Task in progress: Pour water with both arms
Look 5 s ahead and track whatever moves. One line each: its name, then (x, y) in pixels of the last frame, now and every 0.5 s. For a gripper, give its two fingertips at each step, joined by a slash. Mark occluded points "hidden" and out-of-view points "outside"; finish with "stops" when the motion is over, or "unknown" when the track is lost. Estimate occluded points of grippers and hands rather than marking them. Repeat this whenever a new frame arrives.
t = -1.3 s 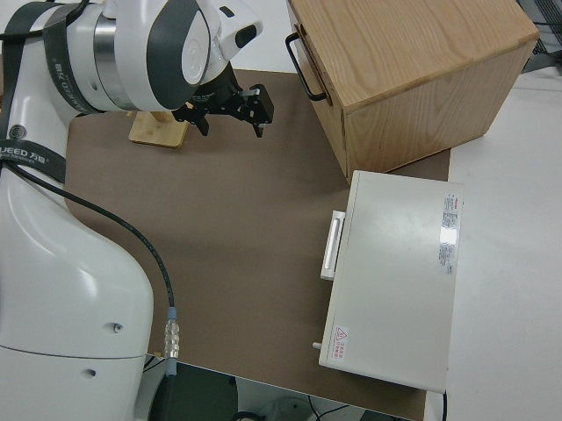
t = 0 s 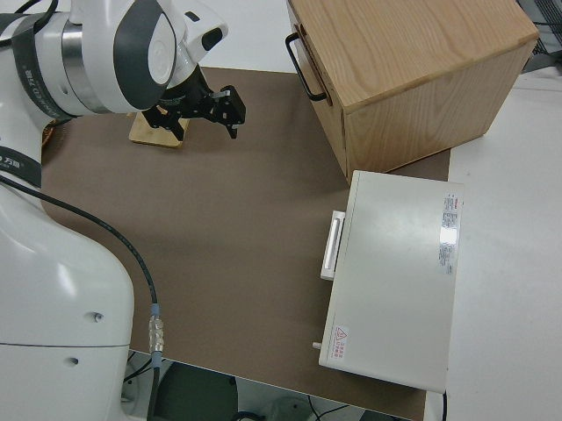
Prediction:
robot's right gripper: (233, 135)/(184, 137) (203, 136)/(160, 140) (185, 129)/(146, 133) (184, 118)/(147, 124) (184, 106)/(148, 114) (186, 97)/(152, 107) (180, 88)/(157, 95) (168, 84)/(165, 85) (168, 83)/(166, 84) (169, 83)/(167, 84) (172, 85)/(170, 86)

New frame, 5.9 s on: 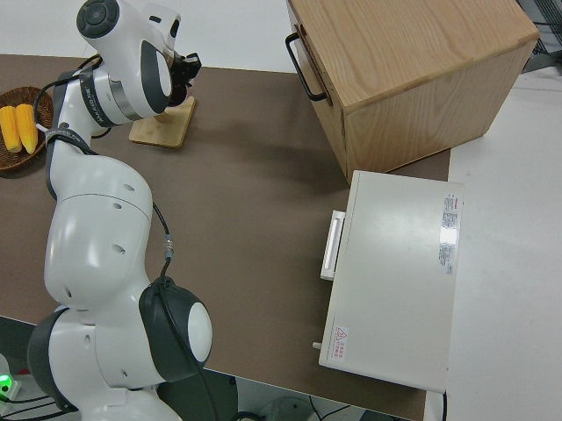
pink mug: (172, 90) (182, 95) (193, 100) (185, 118) (142, 162) (119, 175) (96, 187) (75, 198) (75, 198) hidden hidden
robot's left gripper: outside outside outside outside outside outside outside outside outside outside (8, 206)/outside
robot's right gripper: (189, 83)/(187, 84) (199, 75)/(197, 76) (217, 81)/(215, 81) (212, 115)/(209, 116) (158, 163)/(156, 163) (79, 197)/(77, 196) (74, 206)/(72, 205) (77, 209)/(74, 207) (86, 210)/(61, 193) (104, 180)/(75, 160) (187, 161)/(149, 148)

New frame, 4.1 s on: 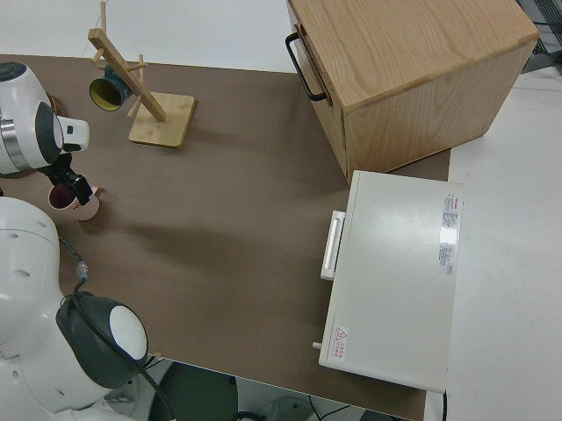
robot's left gripper: outside outside (13, 211)/outside (34, 232)/(15, 224) (42, 233)/(23, 226) (38, 236)/(20, 230) (41, 231)/(22, 224) (39, 231)/(20, 224) stops
robot's right gripper: (85, 203)/(59, 185) (124, 174)/(92, 155) (222, 155)/(181, 146) (281, 134)/(236, 132) (285, 131)/(240, 130) (275, 118)/(228, 118) (270, 110)/(221, 110) stops

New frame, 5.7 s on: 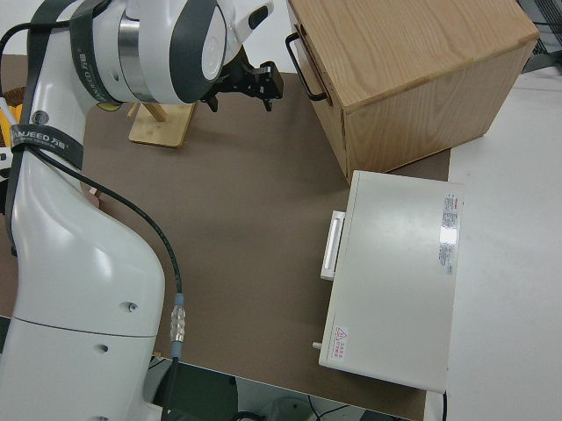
robot's left gripper: (37, 232)/(17, 225) (37, 229)/(18, 223) (38, 225)/(18, 220) (27, 211)/(7, 208) outside outside outside outside outside outside outside

